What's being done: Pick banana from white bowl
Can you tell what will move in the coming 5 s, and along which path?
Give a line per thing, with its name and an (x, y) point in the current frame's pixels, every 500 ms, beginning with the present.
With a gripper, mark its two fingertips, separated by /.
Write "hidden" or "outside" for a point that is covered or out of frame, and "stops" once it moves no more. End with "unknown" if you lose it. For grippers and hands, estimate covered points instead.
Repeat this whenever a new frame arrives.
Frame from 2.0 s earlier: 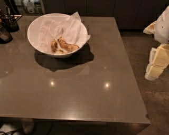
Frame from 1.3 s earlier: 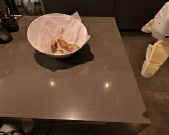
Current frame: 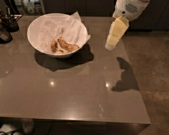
robot gripper with yellow fingers: (109, 48)/(113, 16) (105, 46)/(111, 15) (101, 44)/(109, 14) (98, 42)/(108, 13) (94, 40)/(105, 14) (89, 39)/(102, 15) (86, 37)/(99, 14) (76, 36)/(92, 15) (66, 34)/(85, 16) (57, 33)/(77, 17) (55, 35)/(74, 19)

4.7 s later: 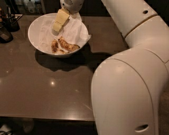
robot gripper with yellow fingers: (55, 34)/(74, 17) (55, 35)/(74, 20) (55, 37)/(75, 22) (56, 40)/(74, 26) (58, 41)/(72, 29) (60, 41)/(71, 32) (60, 43)/(71, 34) (62, 45)/(70, 37) (62, 47)/(70, 39) (63, 48)/(70, 41) (63, 50)/(70, 43)

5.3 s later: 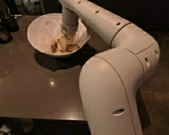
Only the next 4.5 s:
long brown-spotted banana: (67, 45) (68, 45) (68, 45) (72, 41) (75, 35) (75, 34) (72, 33) (72, 34) (69, 38) (64, 41)
robot gripper with yellow fingers: (64, 51)/(71, 44) (64, 51)/(70, 45) (65, 51)/(69, 45) (67, 46)/(72, 40) (70, 41)/(75, 35) (70, 40)/(75, 34) (67, 40)/(72, 33) (67, 41)/(72, 35) (64, 45)/(68, 39) (58, 49)/(64, 41)

